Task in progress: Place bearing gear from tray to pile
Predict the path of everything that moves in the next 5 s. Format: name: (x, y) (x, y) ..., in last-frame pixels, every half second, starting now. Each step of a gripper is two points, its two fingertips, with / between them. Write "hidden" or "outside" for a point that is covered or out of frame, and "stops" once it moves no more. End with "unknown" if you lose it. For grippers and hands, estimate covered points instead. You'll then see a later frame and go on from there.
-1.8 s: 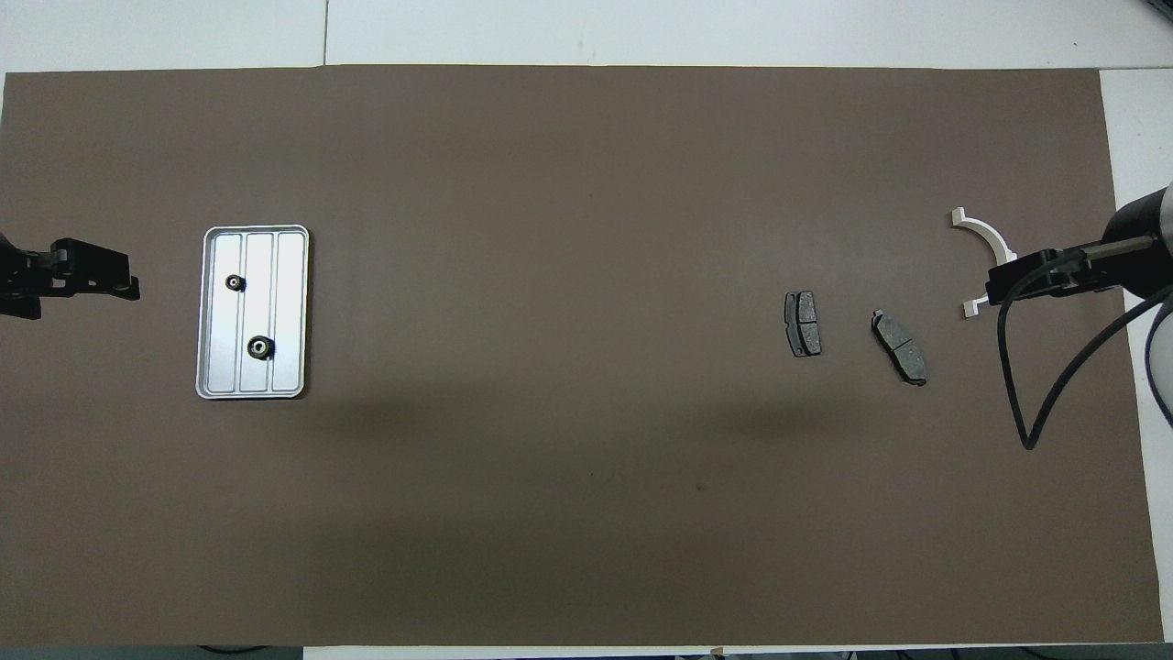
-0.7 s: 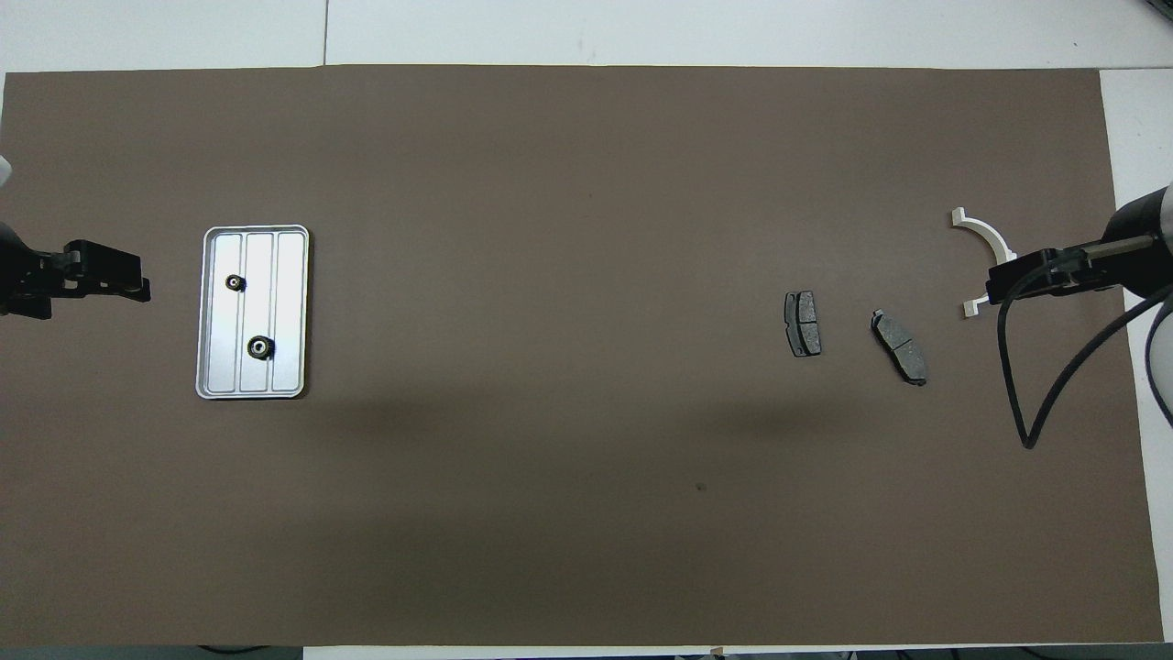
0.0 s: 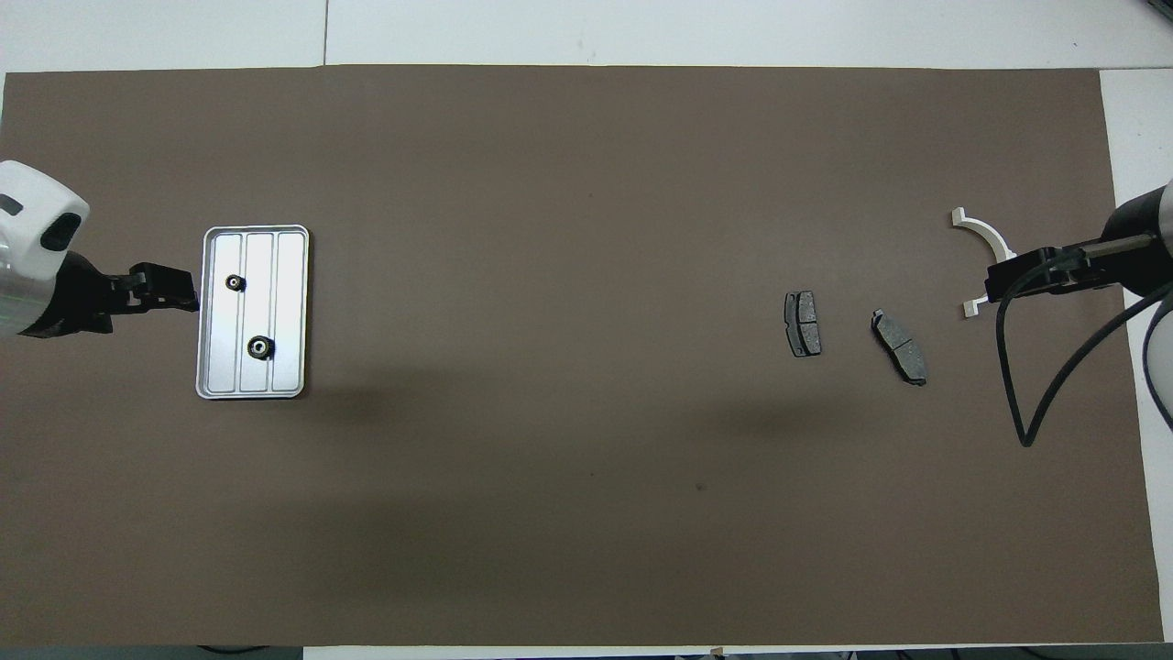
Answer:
larger black bearing gear: (260, 346) (260, 346) (260, 346) (260, 346) (276, 328) (364, 287) (489, 282) hidden hidden (543, 325) (543, 325)
robot's left gripper: (182, 298)/(100, 320) (247, 314)/(186, 332) (273, 330)/(221, 346) (272, 335)/(236, 346) (265, 328)/(242, 336) (359, 270)/(338, 284) (521, 273)/(502, 288) (547, 308)/(529, 322) (547, 309)/(526, 325) (514, 277)/(463, 318) (305, 266)/(241, 297)
robot's right gripper: (1094, 277)/(995, 290) (1094, 276)/(996, 289) (1100, 279)/(1002, 290) (1101, 280)/(1004, 291) (1116, 280)/(1019, 291) (1114, 281)/(1017, 292) (1119, 283)/(1022, 294) (1114, 273)/(1019, 285) (1109, 254)/(1020, 268) (1025, 184)/(948, 198) (852, 163)/(775, 174)

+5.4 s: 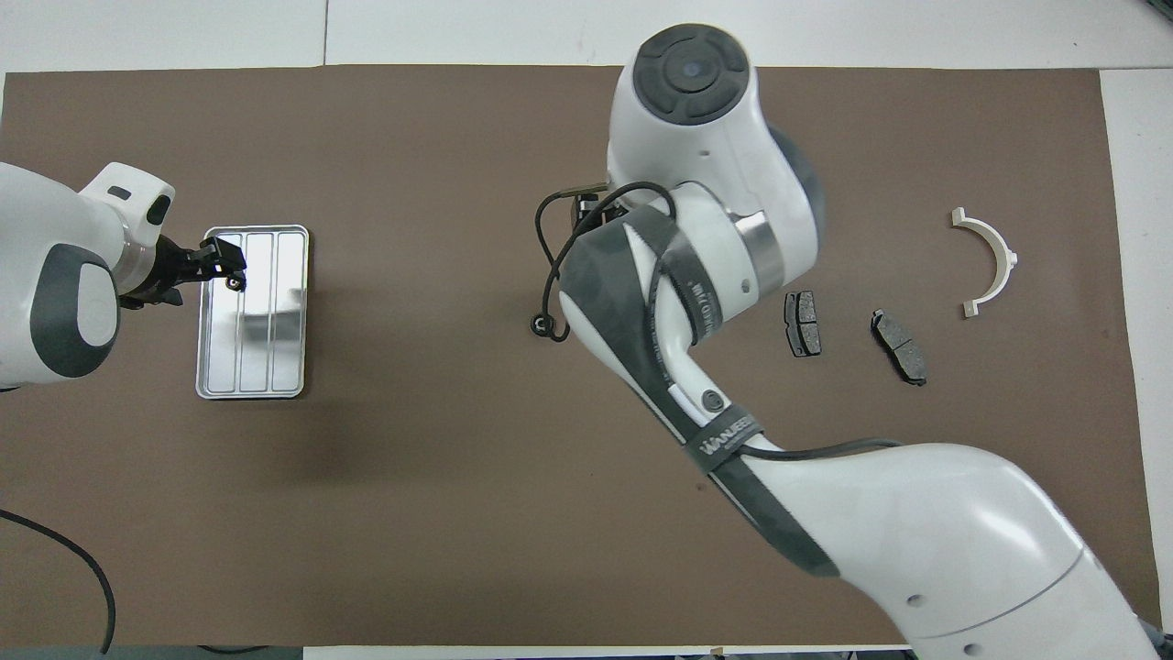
smaller black bearing gear: (235, 282) (235, 282) (235, 282) (235, 282) (233, 282) (198, 290) (148, 326) (90, 370) (122, 356) (304, 321) (466, 295)
robot's left gripper: (235, 272)/(176, 294) (239, 275)/(206, 287) (245, 274)/(213, 285) (247, 274)/(218, 284) (241, 277)/(226, 283) (198, 282)/(180, 288) (156, 315)/(135, 321) (86, 368)/(61, 375) (92, 363)/(68, 370) (305, 315)/(283, 324) (518, 288)/(502, 298)
robot's right gripper: (676, 226)/(600, 232) (597, 270)/(529, 276) (570, 281)/(505, 287) (572, 294)/(509, 300) (573, 302)/(510, 307) (571, 308)/(509, 313) (565, 315)/(514, 319) (554, 316)/(530, 318) (655, 235)/(630, 236) (881, 173)/(856, 181) (928, 188)/(905, 197)

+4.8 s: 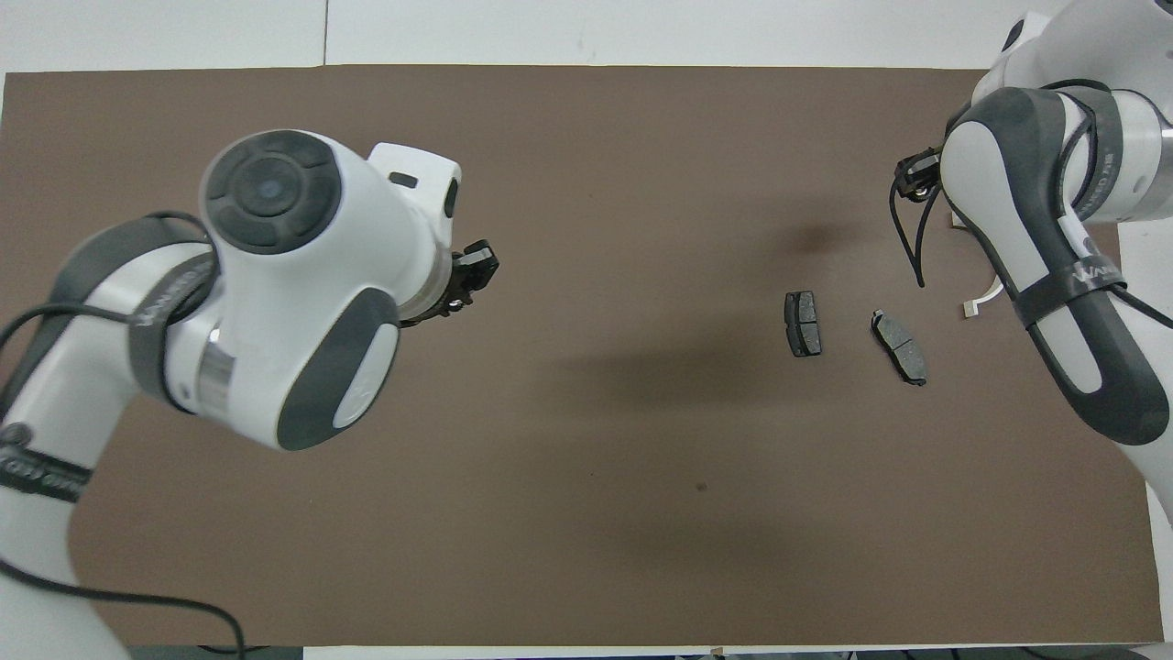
smaller black bearing gear: (466, 295) hidden hidden hidden hidden (563, 315) (563, 315) hidden hidden hidden hidden
robot's left gripper: (464, 291)/(446, 302) (573, 273)/(560, 284) (573, 290)/(561, 300) (569, 298)/(557, 308) (565, 305)/(553, 315) (559, 280)/(527, 309) (414, 225)/(354, 277) (185, 245)/(104, 296) (97, 273)/outside (110, 281)/(11, 313) (118, 292)/(19, 322)
robot's right gripper: (927, 179)/(903, 188) (926, 215)/(904, 224) (910, 237)/(890, 246) (919, 231)/(876, 250) (942, 188)/(881, 214) (937, 165)/(874, 194) (867, 175)/(803, 199) (706, 214)/(635, 229) (603, 266)/(535, 280) (586, 270)/(520, 283) (592, 289)/(529, 302)

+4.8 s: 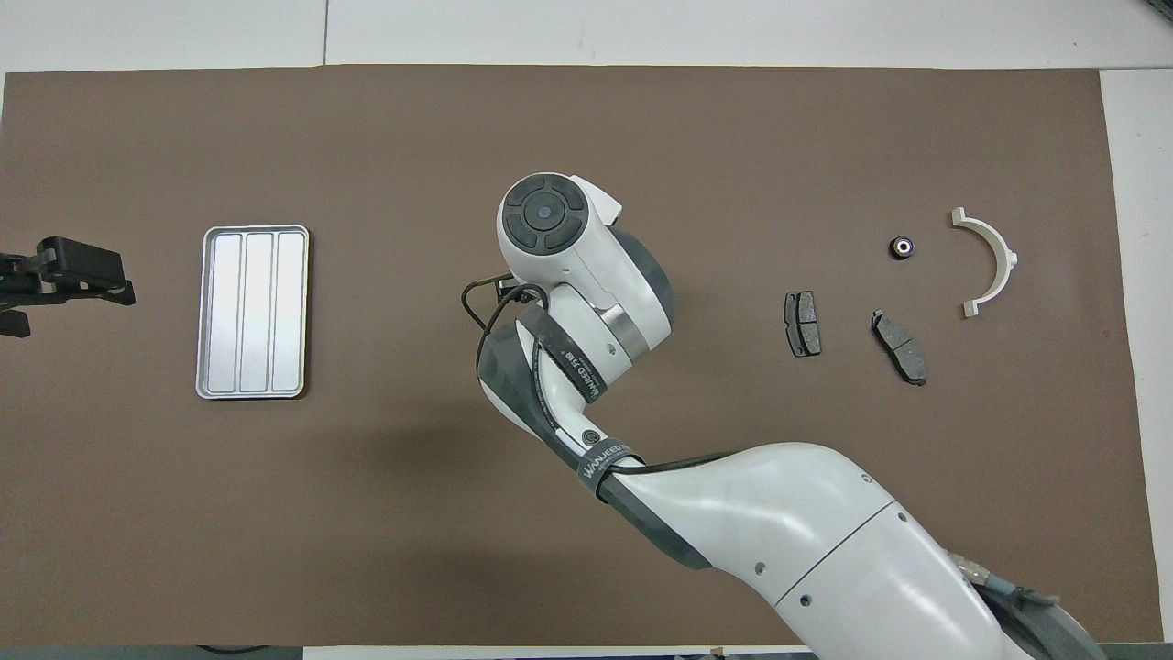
robot's right gripper: (590, 283)/(527, 295) (593, 301)/(530, 312) (594, 311)/(538, 321) (579, 315)/(552, 319) (572, 316)/(557, 319) (620, 272)/(603, 274) (834, 189)/(816, 194) (882, 216)/(867, 221) (863, 250)/(848, 255) (856, 257)/(841, 262) (850, 262)/(835, 267)

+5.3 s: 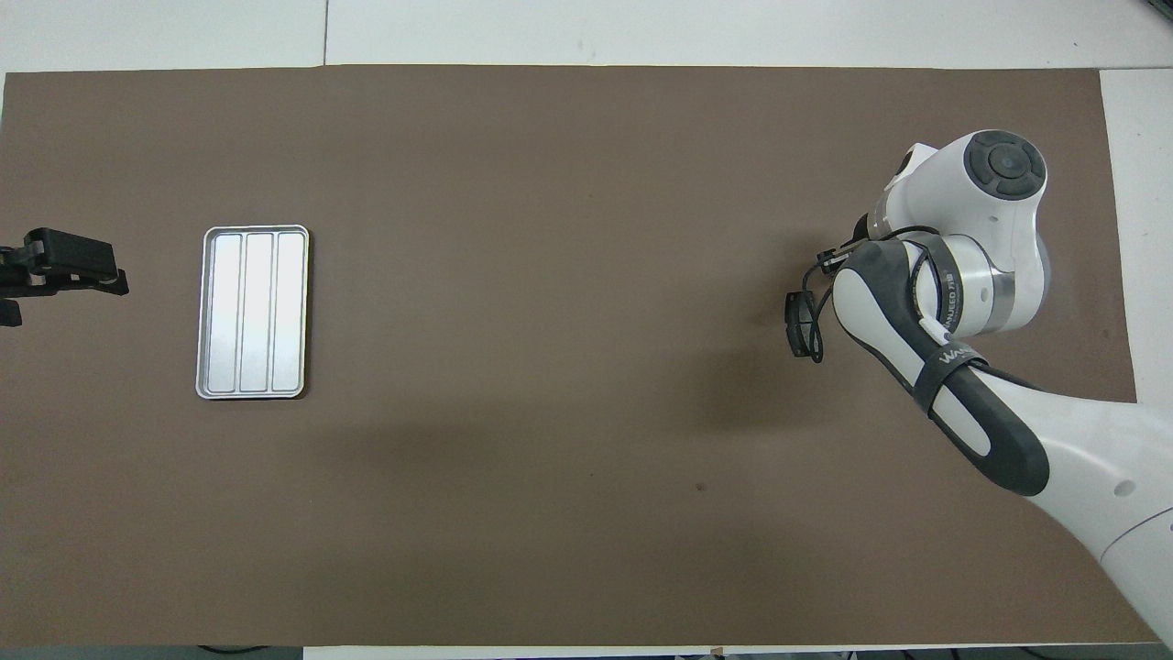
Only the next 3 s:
robot's right gripper: (852, 261)/(832, 267) (904, 204)/(837, 225) (1023, 187)/(937, 208) (1147, 214)/(1045, 229) (1146, 259)/(1046, 270) (1110, 290)/(1013, 296) (1098, 292)/(1003, 295)

